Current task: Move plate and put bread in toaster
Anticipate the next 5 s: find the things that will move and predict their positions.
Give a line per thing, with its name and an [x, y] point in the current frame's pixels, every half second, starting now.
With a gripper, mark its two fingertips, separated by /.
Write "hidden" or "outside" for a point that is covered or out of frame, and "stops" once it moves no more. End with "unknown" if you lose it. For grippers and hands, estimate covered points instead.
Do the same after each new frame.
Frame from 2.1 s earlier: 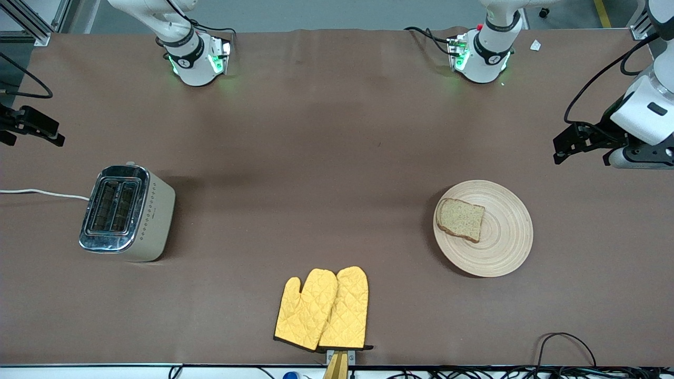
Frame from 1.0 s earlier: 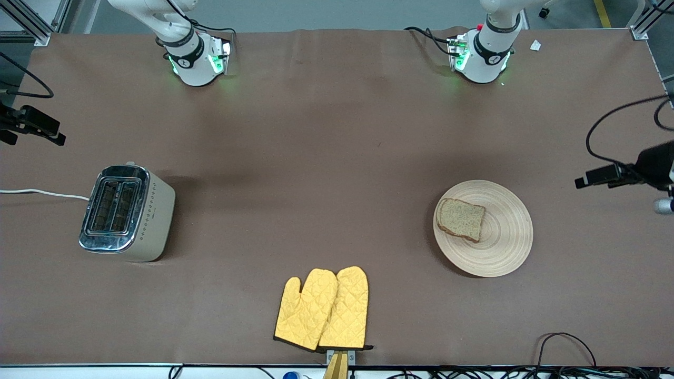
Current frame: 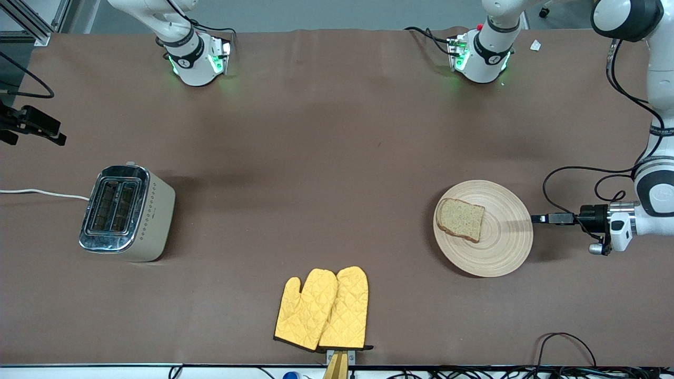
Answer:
round wooden plate: [483, 228] [483, 228] [483, 228] [468, 227] [430, 225] [359, 222] [290, 228] [265, 223] stops
slice of bread: [460, 219] [460, 219] [459, 219] [445, 217] [409, 212] [339, 210] [271, 220] [247, 216] stops
robot's left gripper: [532, 220]/[540, 220] [525, 224]/[531, 225] [521, 224]/[523, 225] [520, 226]/[521, 227] [483, 231]/[483, 232] [397, 227]/[398, 228] [332, 225]/[334, 226] [304, 216]/[306, 216] [301, 218]/[307, 219] [339, 245]/[355, 246] [435, 246]/[460, 251]
robot's right gripper: [18, 141]/[63, 142] [18, 141]/[63, 142] [18, 141]/[63, 142] [18, 141]/[63, 142] [18, 141]/[63, 142] [16, 141]/[61, 142] [20, 149]/[61, 152] [38, 169]/[77, 172] [86, 185]/[123, 190] [150, 216]/[180, 223] [187, 223]/[213, 233]

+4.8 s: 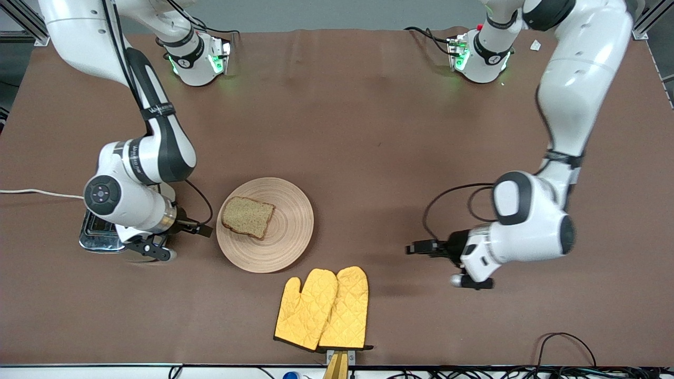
slice of bread: [247, 217] [247, 217] [247, 217] [247, 217] [247, 217] [247, 217] [247, 217] [247, 218] [219, 217] [165, 213] [129, 210]
robot's left gripper: [404, 250]/[425, 253] [483, 232]/[515, 240] [550, 208]/[589, 212] [562, 172]/[607, 175] [554, 162]/[599, 165] [584, 151]/[630, 153] [572, 150]/[618, 152] [574, 150]/[620, 152] stops
robot's right gripper: [180, 223]/[207, 233] [202, 217]/[227, 226] [214, 210]/[233, 217] [217, 211]/[229, 215] [219, 210]/[230, 214] [221, 210]/[231, 213] [226, 211]/[227, 212] [225, 211]/[226, 212] [204, 206]/[205, 206] [139, 208]/[141, 208] [98, 200]/[99, 200]

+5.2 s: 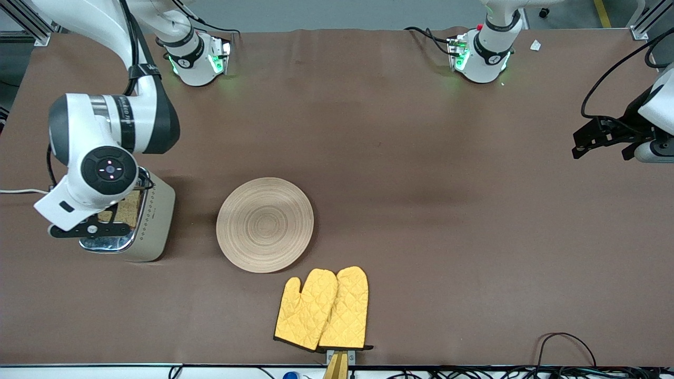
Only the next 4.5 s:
robot's right gripper: [84, 198]/[85, 198] [72, 198]/[74, 198] [77, 197]/[79, 197] [80, 197]/[82, 197] [99, 204]/[100, 204] [103, 209]/[122, 211] [97, 212]/[137, 219] [59, 189]/[101, 201] [9, 157]/[54, 163] [3, 144]/[50, 147]

